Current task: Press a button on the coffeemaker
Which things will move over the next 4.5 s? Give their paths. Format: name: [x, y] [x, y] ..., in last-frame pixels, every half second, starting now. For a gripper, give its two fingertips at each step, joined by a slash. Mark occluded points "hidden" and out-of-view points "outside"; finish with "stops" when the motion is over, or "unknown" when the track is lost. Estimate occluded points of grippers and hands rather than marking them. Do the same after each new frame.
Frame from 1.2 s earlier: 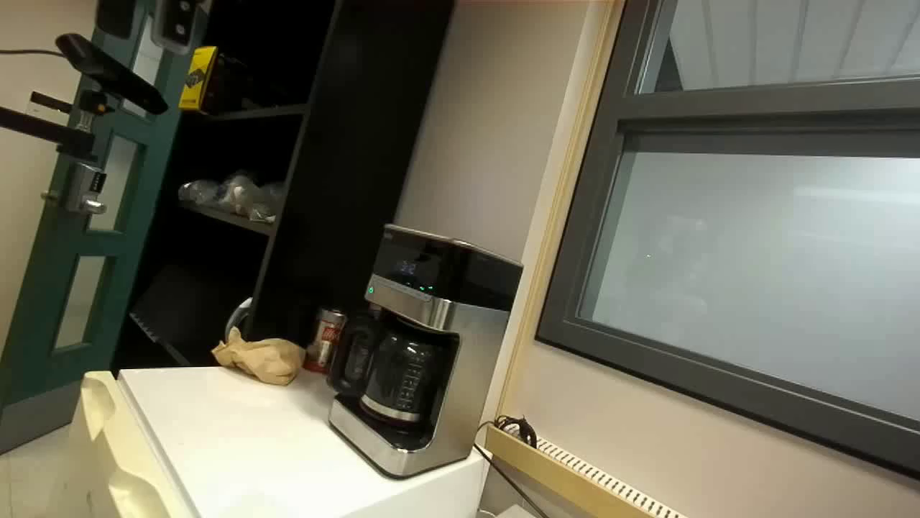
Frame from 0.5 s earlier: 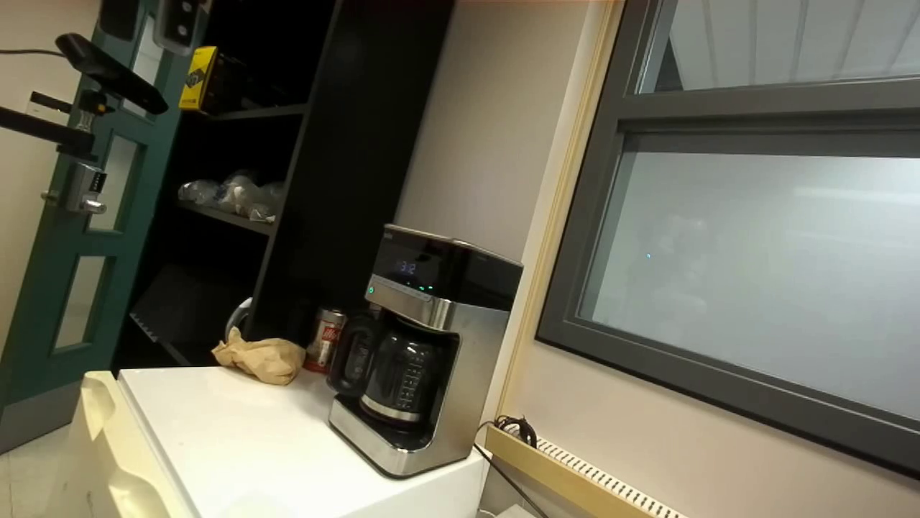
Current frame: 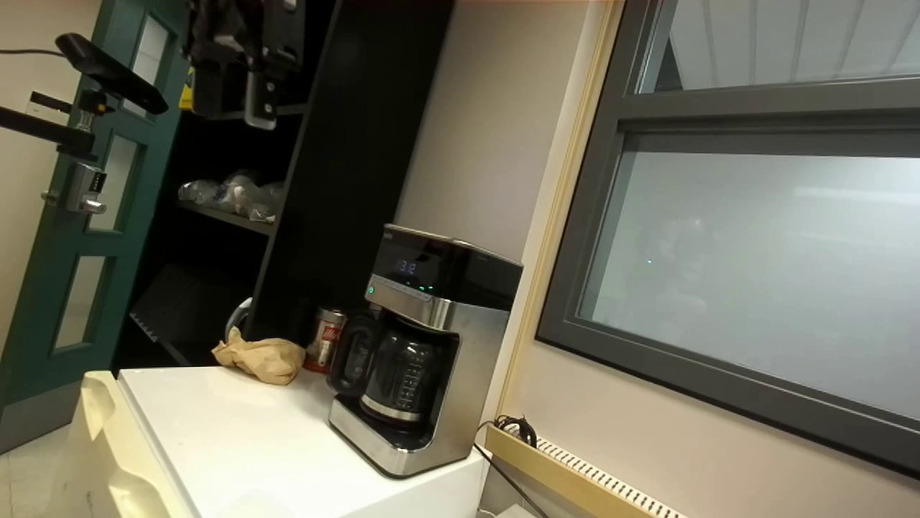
black two-finger robot gripper: [207, 115]/[260, 125] [289, 201]/[337, 204] [354, 259]/[372, 258] [375, 273]/[388, 272] [397, 288]/[405, 286] [407, 297]/[413, 295] [411, 302]/[417, 301] [401, 303]/[407, 303] [362, 302]/[369, 301] [335, 297]/[344, 296]

